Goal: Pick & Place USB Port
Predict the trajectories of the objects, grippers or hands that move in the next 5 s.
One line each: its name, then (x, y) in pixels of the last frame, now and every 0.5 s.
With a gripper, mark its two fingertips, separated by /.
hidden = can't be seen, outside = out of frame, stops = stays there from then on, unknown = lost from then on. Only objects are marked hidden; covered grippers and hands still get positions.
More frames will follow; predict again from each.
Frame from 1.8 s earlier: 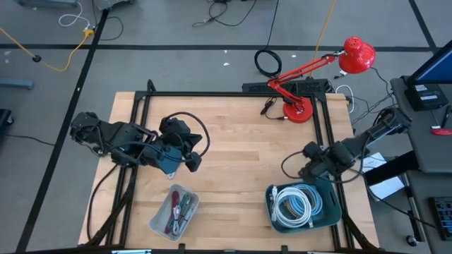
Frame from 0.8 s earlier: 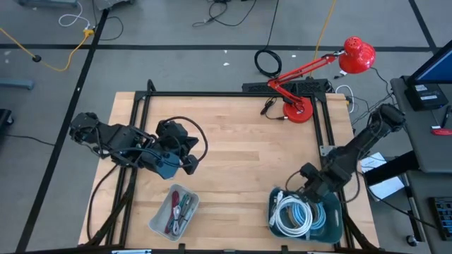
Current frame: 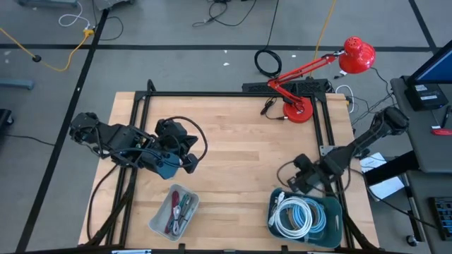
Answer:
robot's left gripper: (198, 137)/(199, 138) (198, 140)/(199, 142) (198, 141)/(199, 142) (197, 138)/(199, 139) (167, 141)/(168, 141) (169, 164)/(170, 164) (175, 167)/(183, 169) (186, 170)/(186, 170) (176, 151)/(182, 155) (166, 157)/(173, 161) (164, 164)/(170, 166)
robot's right gripper: (299, 179)/(299, 179) (280, 182)/(280, 182) (279, 201)/(279, 201) (274, 190)/(274, 190) (260, 168)/(260, 168) (260, 171)/(260, 171) (261, 176)/(261, 176) (269, 180)/(269, 180) (271, 182)/(271, 182) stops

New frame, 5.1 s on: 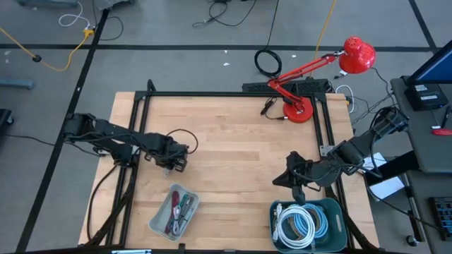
grey USB adapter cable: (169, 167) (174, 185) (179, 202) (182, 211) (184, 216) (186, 224) hidden hidden (186, 217) (185, 221) (183, 230)
grey bin with small cables: (174, 212) (174, 212) (174, 212) (174, 212) (176, 213) (188, 217) (197, 219) (192, 216) (190, 213) (189, 216) (185, 224)
robot's left gripper: (168, 166)/(171, 167) (175, 163)/(176, 164) (176, 210)/(178, 211) (179, 204)/(185, 207) (199, 199)/(199, 199) (208, 226)/(208, 226) (203, 239)/(203, 239) (192, 214)/(192, 214) (201, 192)/(201, 192) (195, 187)/(195, 187) (188, 206)/(188, 206)

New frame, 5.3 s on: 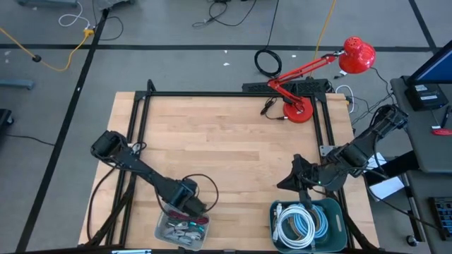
robot's left gripper: (181, 206)/(181, 206) (178, 209)/(178, 209) (175, 211)/(175, 211) (175, 211)/(175, 211) (175, 212)/(175, 212) (175, 212)/(175, 212) (172, 209)/(172, 209) (182, 197)/(182, 197) (194, 195)/(194, 195) (197, 204)/(197, 204) (197, 205)/(197, 205)

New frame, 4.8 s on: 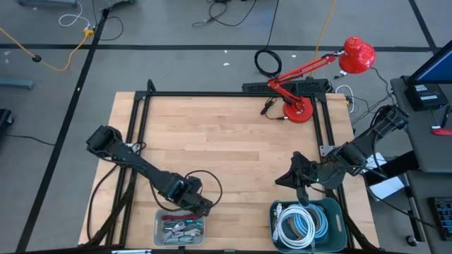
robot's left gripper: (196, 207)/(196, 207) (199, 207)/(199, 207) (202, 193)/(202, 193) (220, 168)/(220, 168) (182, 139)/(182, 139) (175, 145)/(175, 145) (172, 142)/(172, 142) (172, 141)/(172, 141) (173, 138)/(173, 138) stops
robot's right gripper: (276, 183)/(276, 183) (275, 183)/(275, 183) (275, 182)/(275, 182) (275, 183)/(275, 183) (300, 141)/(300, 141) (295, 153)/(295, 153) (289, 149)/(289, 149) (285, 150)/(285, 150) (283, 146)/(283, 146) stops

